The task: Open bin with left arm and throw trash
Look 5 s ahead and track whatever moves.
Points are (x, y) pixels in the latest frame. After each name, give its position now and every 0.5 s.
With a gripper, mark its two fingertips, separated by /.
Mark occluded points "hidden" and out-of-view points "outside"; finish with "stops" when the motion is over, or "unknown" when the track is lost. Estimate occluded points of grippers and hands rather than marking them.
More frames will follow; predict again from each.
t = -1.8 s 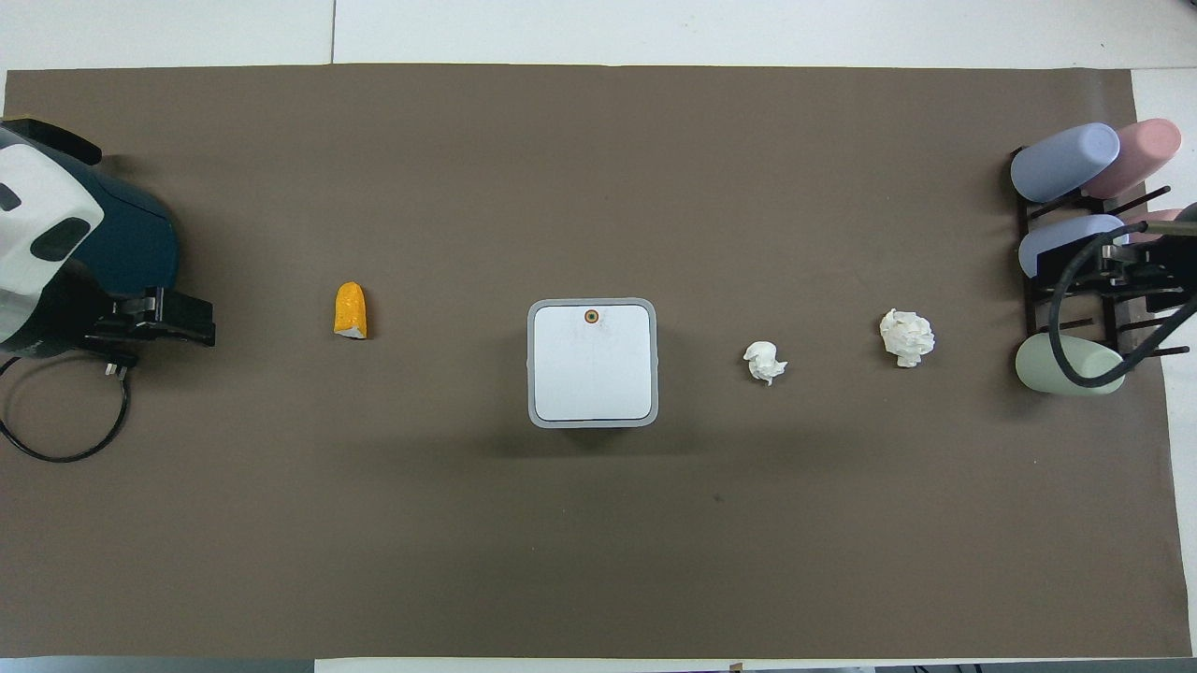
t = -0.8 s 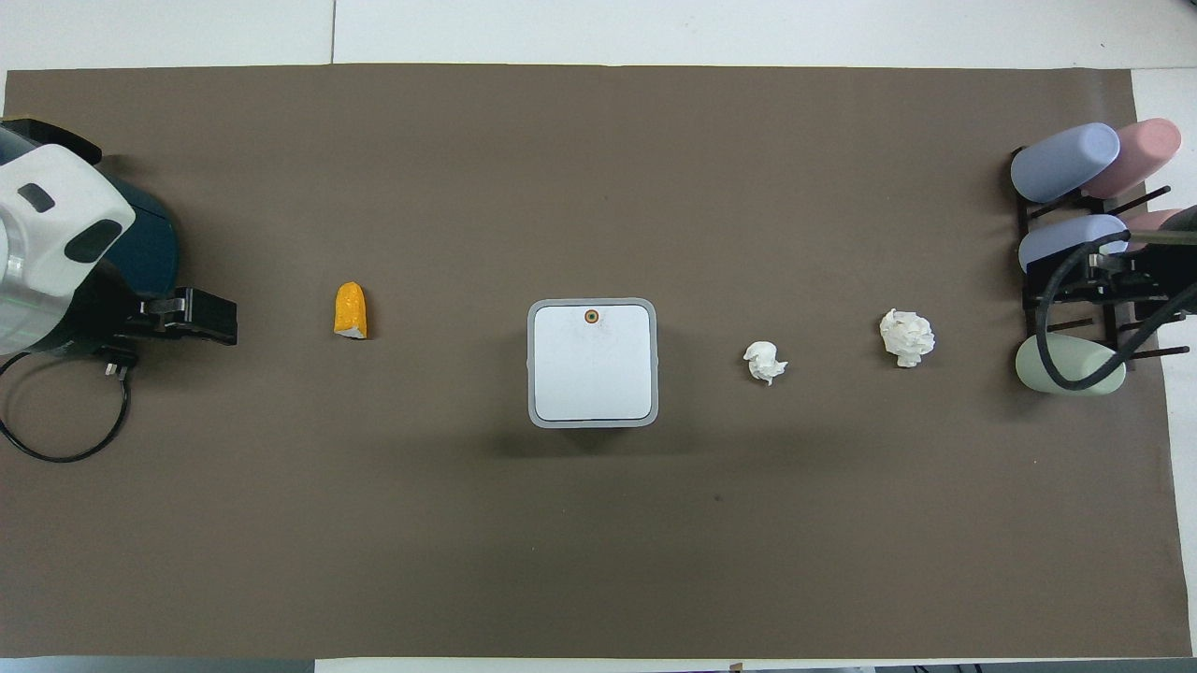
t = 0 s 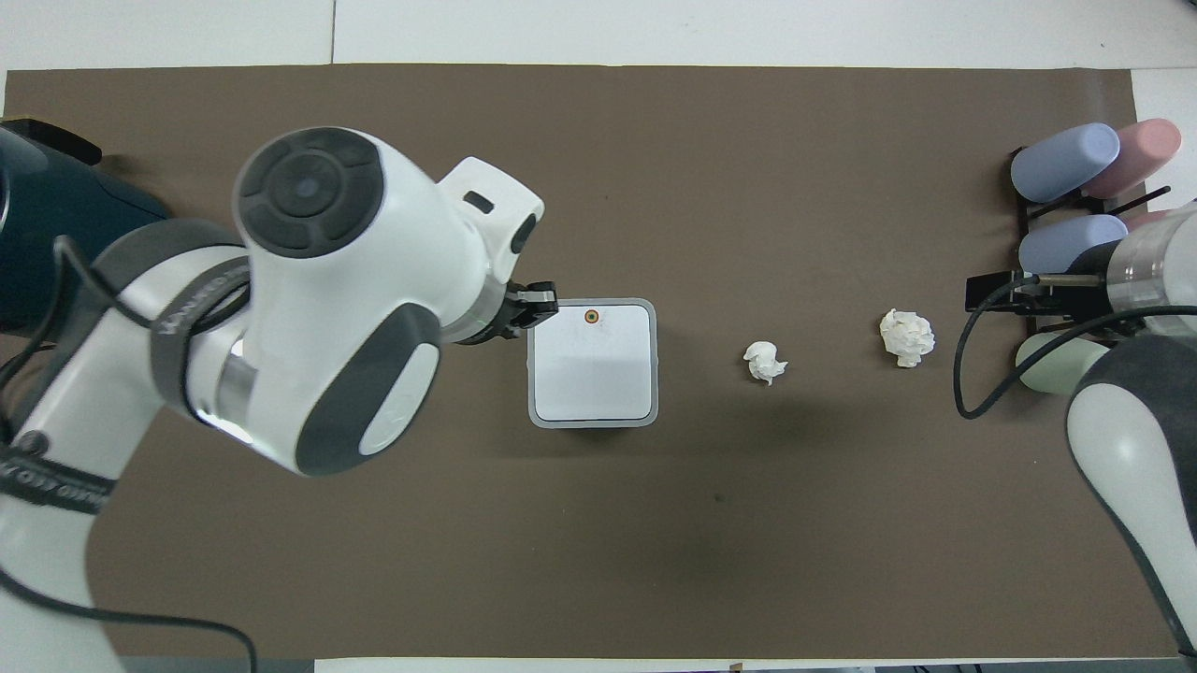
white bin lid: (593, 363) (593, 363) (593, 363) (593, 363) (593, 363) (593, 363) (593, 363) (593, 367) (591, 408) stops
large crumpled paper ball: (907, 336) (907, 336) (907, 336) (907, 336) (907, 336) (907, 334) (909, 317) (903, 298) (825, 305) (767, 311) (602, 338)
robot's left gripper: (509, 324)/(508, 324) (573, 303)/(572, 303) (589, 313)/(589, 313) (589, 315)/(588, 315) (589, 315)/(589, 315) (590, 316)/(590, 316) (589, 324)/(588, 324) (543, 333)/(542, 333) (416, 329)/(415, 329) (331, 324)/(291, 321) (349, 321)/(280, 318)
robot's right gripper: (1063, 307)/(972, 300) (984, 314)/(909, 311) (963, 328)/(894, 334) (949, 327)/(884, 341) (948, 329)/(883, 344) (925, 333)/(894, 340) (911, 323)/(909, 324) (909, 303)/(908, 303) (818, 313)/(816, 313) (671, 331)/(669, 330) (601, 352)/(600, 352)

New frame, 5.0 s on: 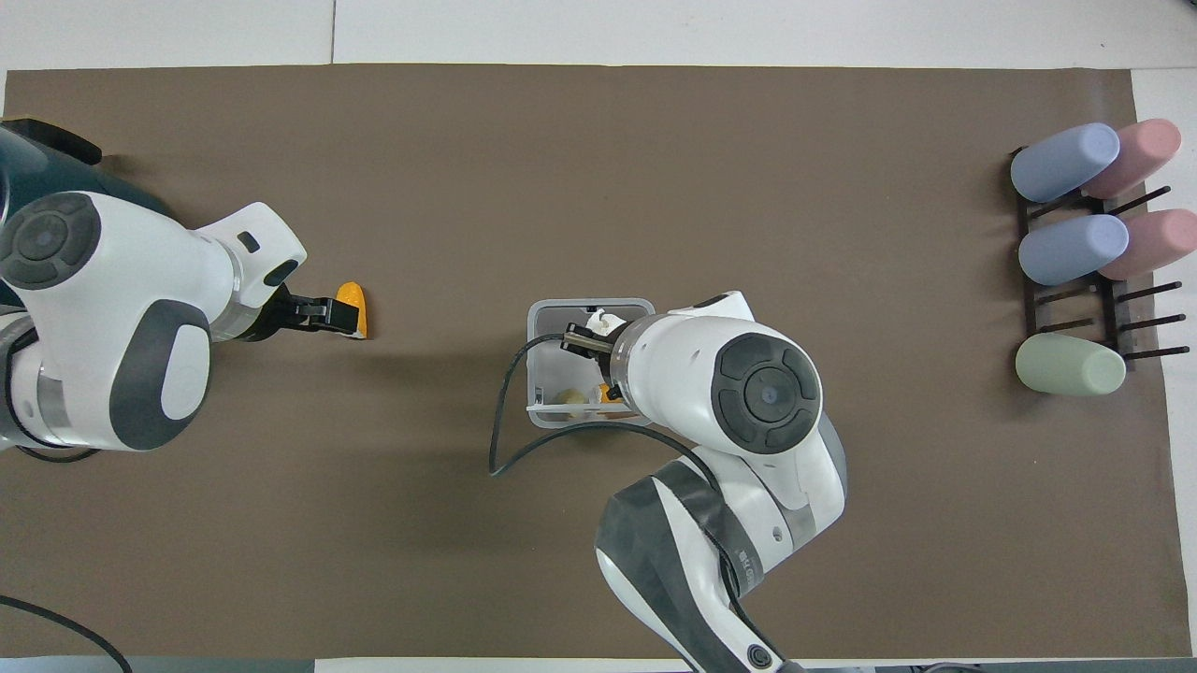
orange peel piece: (350, 310) (350, 310) (345, 300) (381, 288) (491, 303) (568, 346) (584, 359) (590, 358) stops
large crumpled paper ball: (604, 336) (565, 373) stops
small crumpled paper ball: hidden (763, 361) (763, 361) (763, 361) (763, 361) (763, 361) (763, 361) (763, 361) (759, 352) (707, 342) (614, 355)
robot's left gripper: (347, 322)/(278, 319) (379, 313)/(320, 311) (365, 308)/(342, 307) (372, 273)/(346, 275) (529, 299)/(501, 300) (586, 346)/(560, 344) (585, 350)/(559, 348) (609, 349)/(539, 346) (541, 291)/(463, 299) (343, 265)/(260, 281) (205, 328)/(113, 326)
robot's right gripper: (602, 351)/(601, 351) (605, 377)/(557, 363) (697, 331)/(621, 317) (832, 309)/(750, 304) (885, 325)/(804, 327) (849, 335)/(780, 337) (811, 345)/(747, 350) (785, 350)/(746, 354) (769, 338)/(761, 339) (715, 312)/(706, 310) (627, 335)/(618, 333)

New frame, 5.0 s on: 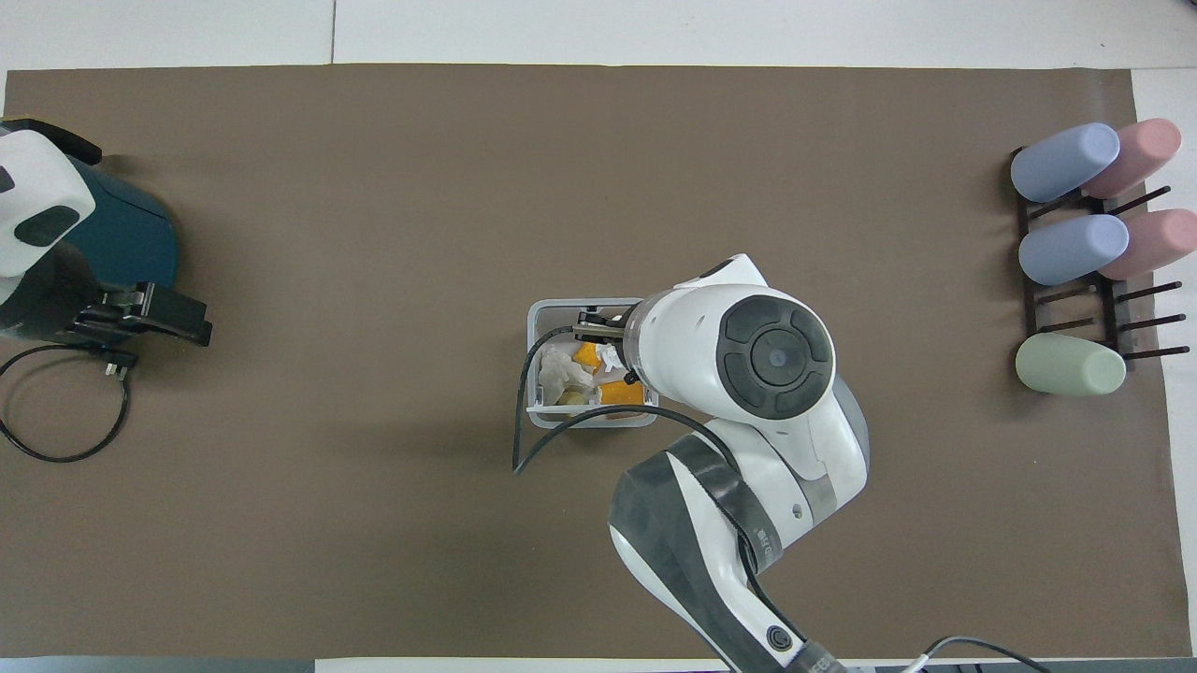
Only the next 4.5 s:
robot's left gripper: (200, 332)/(108, 330) (149, 360)/(42, 355) (162, 335)/(62, 332) stops
robot's right gripper: (626, 336)/(617, 334) (637, 350)/(588, 342) (737, 298)/(663, 282) (882, 266)/(807, 258) (991, 276)/(905, 271) (1066, 279)/(964, 274) (1050, 291)/(950, 288) (1052, 298)/(950, 295) (1120, 309)/(1014, 299) (1127, 311)/(1020, 300)

